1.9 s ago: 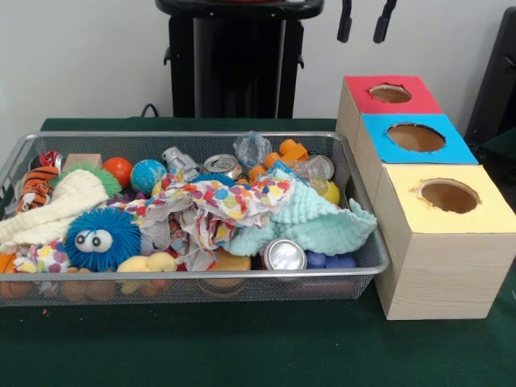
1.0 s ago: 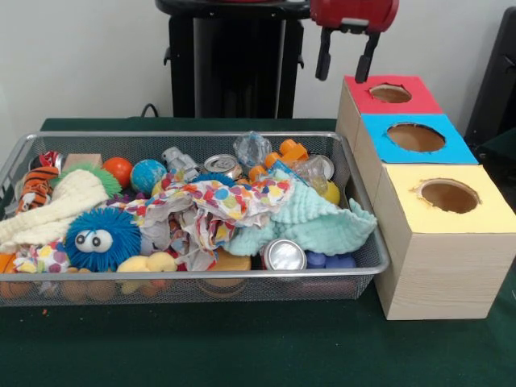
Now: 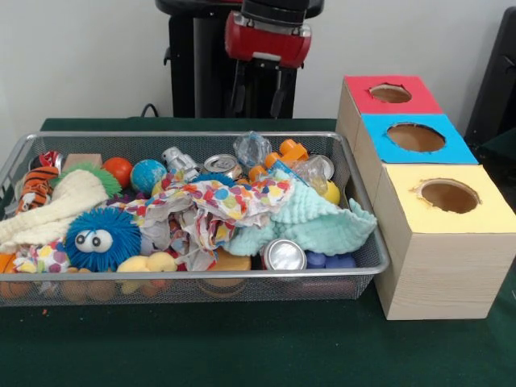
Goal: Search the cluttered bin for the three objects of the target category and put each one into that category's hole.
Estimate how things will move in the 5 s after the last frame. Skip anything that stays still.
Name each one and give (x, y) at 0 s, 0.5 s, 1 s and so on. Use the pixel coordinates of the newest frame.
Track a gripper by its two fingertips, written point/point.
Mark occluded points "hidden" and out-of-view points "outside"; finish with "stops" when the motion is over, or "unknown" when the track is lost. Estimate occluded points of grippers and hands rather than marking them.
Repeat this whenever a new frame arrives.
large crumpled polka-dot paper: (206, 214) (206, 214) (206, 214) (206, 214) (206, 215) (206, 215) (206, 217) (206, 217) (206, 216) (210, 210) (241, 171)
gripper: (268, 114)/(239, 110) (250, 131)/(220, 127) (246, 147)/(216, 143) (242, 161)/(210, 158) (242, 174)/(209, 171) (243, 189)/(212, 187) (248, 199)/(220, 198) (243, 208)/(218, 207) (227, 209)/(227, 209) (239, 189)/(239, 189) (275, 143)/(275, 143)

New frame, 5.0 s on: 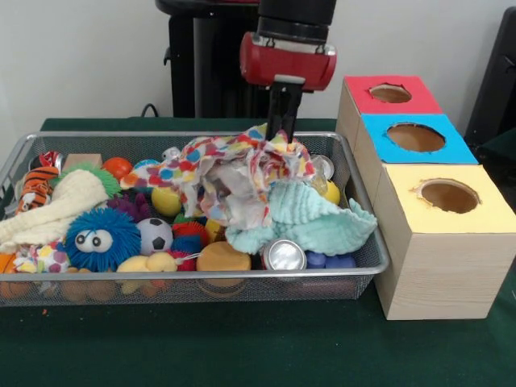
large crumpled polka-dot paper: (234, 173) (310, 159) (347, 142) (364, 119) (387, 92) (420, 76) (442, 70) (458, 77) (461, 90) (463, 106) (468, 127)
gripper: (270, 147)/(270, 147) (333, 118)/(333, 118) (377, 101)/(377, 101) (393, 82)/(393, 82) (418, 48)/(418, 48) (449, 19)/(449, 19) outside outside (507, 11)/(507, 11) (505, 31)/(505, 31) outside

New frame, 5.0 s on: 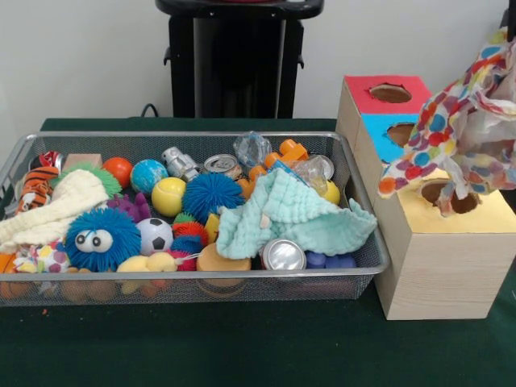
large crumpled polka-dot paper: (468, 127) (466, 151) (456, 164) (451, 165) (451, 168) (446, 174) (434, 181) (425, 185) (424, 182) (431, 174) (435, 170)
gripper: outside (514, 66)/(514, 66) (491, 91)/(491, 91) (477, 98)/(477, 98) (482, 106)/(482, 106) (473, 131)/(473, 131) (448, 153)/(448, 153) (422, 172)/(422, 172) (425, 187)/(425, 187) (440, 185)/(440, 185) (454, 182)/(454, 182)

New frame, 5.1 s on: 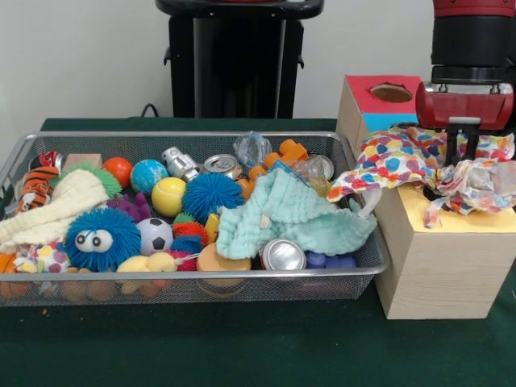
large crumpled polka-dot paper: (435, 170) (420, 177) (412, 186) (417, 194) (418, 198) (418, 198) (418, 198) (417, 196) (415, 192) (416, 188) (417, 182)
gripper: (453, 183)/(453, 183) (448, 201)/(448, 201) (440, 226)/(440, 226) (444, 240)/(444, 240) (447, 245)/(447, 245) (449, 245)/(446, 245) (447, 245)/(445, 244) (445, 241)/(441, 240) (444, 232)/(435, 231) (448, 225)/(433, 223) (452, 206)/(433, 203)

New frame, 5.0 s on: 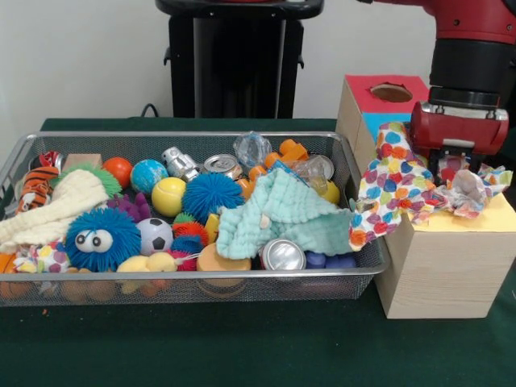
gripper: (452, 208)/(433, 206) (458, 184)/(434, 181) (480, 160)/(446, 158) (495, 145)/(461, 144) (483, 117)/(448, 116) (425, 105)/(388, 103) (369, 105)/(331, 101) (318, 116)/(282, 112) (256, 127)/(218, 122) (203, 132)/(164, 128) (174, 141)/(131, 138)

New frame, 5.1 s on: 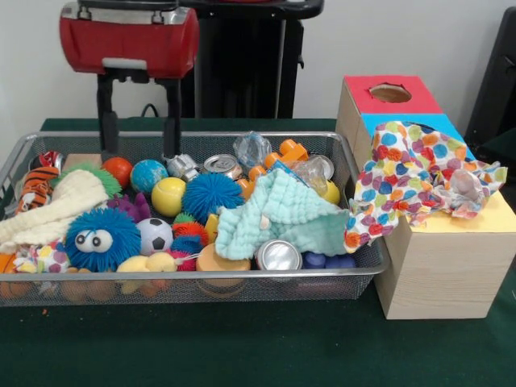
gripper: (158, 154)/(113, 151) (117, 189)/(69, 187) (89, 216)/(42, 214) (74, 225)/(30, 222) (81, 233)/(38, 230) (78, 245)/(36, 243) (66, 254)/(27, 252) (52, 255)/(15, 253) (62, 259)/(26, 257) (74, 275)/(39, 275) (81, 285)/(46, 285)

